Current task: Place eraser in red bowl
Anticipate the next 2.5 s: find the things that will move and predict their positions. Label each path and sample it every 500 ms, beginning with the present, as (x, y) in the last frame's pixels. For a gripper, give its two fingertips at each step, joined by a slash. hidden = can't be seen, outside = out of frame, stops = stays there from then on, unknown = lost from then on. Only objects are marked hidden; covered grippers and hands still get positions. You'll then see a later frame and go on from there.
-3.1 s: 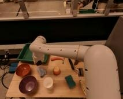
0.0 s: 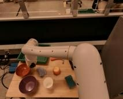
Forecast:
black eraser: (32, 65) (32, 66) (31, 66) (28, 67) (26, 68) (26, 68)
robot's right gripper: (32, 66)/(31, 66) (31, 66)/(30, 67) (30, 66)/(29, 67) (27, 68)/(27, 68) (27, 68)/(23, 72) (28, 66)/(20, 75)

